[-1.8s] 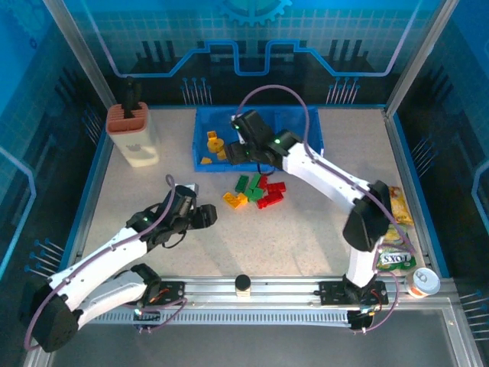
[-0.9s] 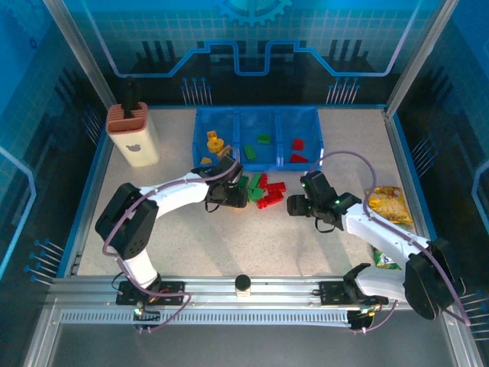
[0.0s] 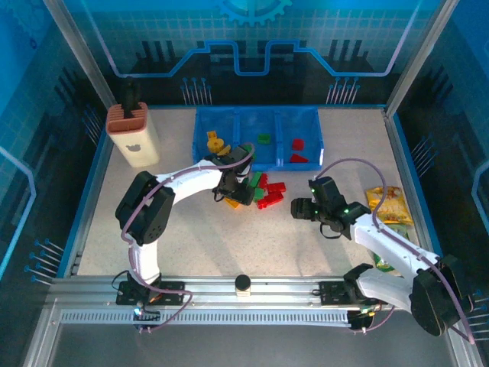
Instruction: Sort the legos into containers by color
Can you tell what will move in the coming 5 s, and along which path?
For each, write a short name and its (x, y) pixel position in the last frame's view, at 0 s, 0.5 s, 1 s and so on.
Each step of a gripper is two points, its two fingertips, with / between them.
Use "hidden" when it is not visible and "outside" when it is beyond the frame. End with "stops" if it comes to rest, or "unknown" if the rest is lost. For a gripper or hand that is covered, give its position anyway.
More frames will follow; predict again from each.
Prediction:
long yellow lego brick: (231, 200) (231, 201) (231, 201) (227, 184) (223, 168) (220, 155) stops
robot's left gripper: (226, 193)/(246, 201) (223, 196)/(246, 205) (223, 200)/(244, 208) (224, 200)/(239, 206) (213, 176)/(229, 179) (208, 151)/(225, 150) (201, 146)/(226, 144) (190, 176)/(214, 174) (182, 196)/(206, 192) stops
robot's right gripper: (296, 206)/(316, 207) (297, 204)/(317, 205) (298, 206)/(318, 207) (297, 207)/(317, 208) (297, 207)/(316, 208) (297, 212)/(317, 213) (290, 215)/(310, 214) (248, 198)/(266, 193) (238, 204)/(254, 202) (241, 201)/(254, 201) (239, 200)/(253, 200)

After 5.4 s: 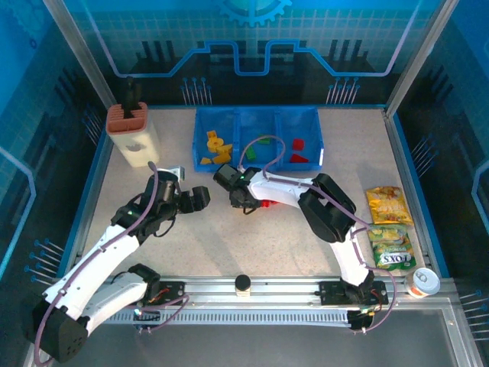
robot's left gripper: (182, 197)/(205, 193) (181, 196)/(205, 193) (178, 202)/(201, 198) (178, 204)/(201, 200) (190, 206)/(212, 205) (222, 199)/(242, 202) (253, 202)/(272, 207) (256, 202)/(273, 206) (260, 200)/(271, 203) (261, 199)/(270, 201) (285, 160)/(294, 162)
robot's right gripper: (242, 202)/(252, 202) (245, 203)/(254, 202) (212, 159)/(221, 157) (205, 155)/(222, 150) (209, 140)/(234, 133) (264, 184)/(286, 180) (308, 192)/(328, 197) (318, 193)/(337, 199) (319, 198)/(338, 205) (320, 200)/(338, 206) (319, 205)/(337, 213)

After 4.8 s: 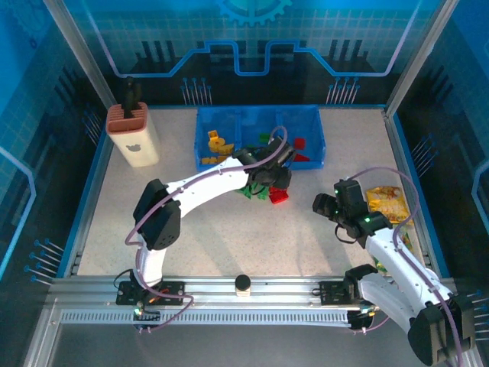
robot's left gripper: (275, 178)/(284, 180) (291, 143)/(300, 145) (290, 132)/(299, 134) (286, 128)/(310, 133) (260, 139)/(285, 148) (219, 178)/(245, 184) (203, 196)/(228, 200) (202, 196)/(227, 200) (199, 202)/(223, 205) (198, 212)/(221, 213) (198, 214)/(220, 214)
robot's right gripper: (320, 202)/(338, 209) (319, 206)/(336, 214) (317, 207)/(334, 215) (315, 208)/(333, 216) (293, 205)/(313, 207) (275, 192)/(295, 190) (271, 200)/(290, 196) (271, 203)/(286, 198) (276, 193)/(292, 190) (289, 161)/(305, 160) (292, 141)/(308, 141)

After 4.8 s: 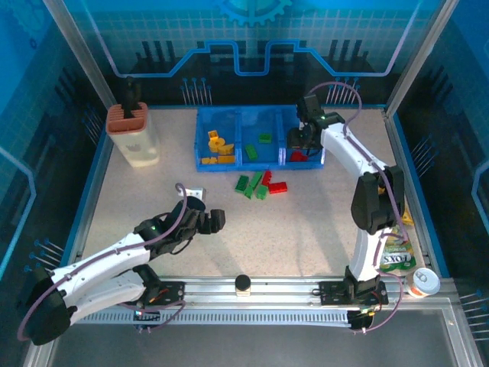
small green lego brick: (261, 192) (261, 192) (261, 192) (261, 192) (261, 192) hidden hidden hidden hidden hidden (267, 158)
robot's right gripper: (293, 144)/(309, 144) (289, 139)/(309, 140) (291, 143)/(312, 144) (280, 173)/(301, 171) (263, 189)/(279, 184) (254, 197)/(269, 192) (257, 196)/(270, 193) (259, 198)/(268, 195) (260, 166)/(268, 163) (257, 147)/(267, 146) (253, 149)/(272, 144)

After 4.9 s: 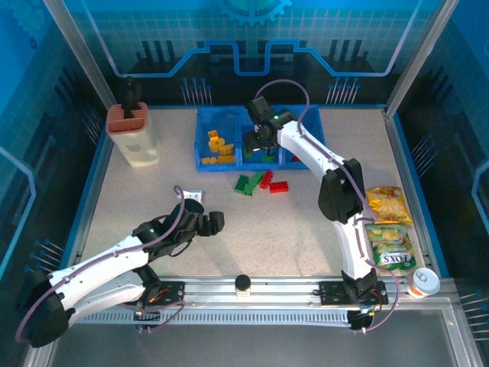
small sloped green lego: (248, 190) hidden hidden hidden hidden hidden hidden hidden (251, 219) stops
robot's left gripper: (199, 216)/(220, 216) (215, 206)/(236, 207) (239, 192)/(257, 195) (238, 186)/(254, 190) (240, 188)/(252, 191) (242, 190)/(250, 193) (246, 178)/(254, 180) (242, 193)/(250, 195) (236, 205)/(253, 210) (224, 198)/(242, 201) (226, 203)/(243, 208)
robot's right gripper: (251, 147)/(271, 142) (271, 164)/(291, 160) (296, 198)/(315, 197) (301, 203)/(320, 204) (301, 202)/(319, 203) (301, 203)/(319, 204) (302, 201)/(320, 202) (305, 205)/(322, 207) stops

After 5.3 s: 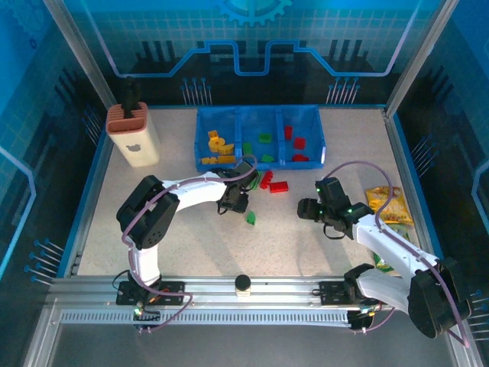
long green lego brick: (255, 180) hidden (255, 180) (255, 180) (255, 180) hidden hidden hidden hidden hidden (266, 133)
robot's left gripper: (231, 205)/(239, 207) (245, 177)/(253, 179) (257, 142)/(265, 144) (247, 150)/(266, 155) (242, 177)/(254, 181) (247, 180)/(258, 183) (249, 181)/(256, 183) (247, 178)/(252, 180) (256, 149)/(262, 150) (248, 138)/(267, 142) (241, 167)/(260, 173)

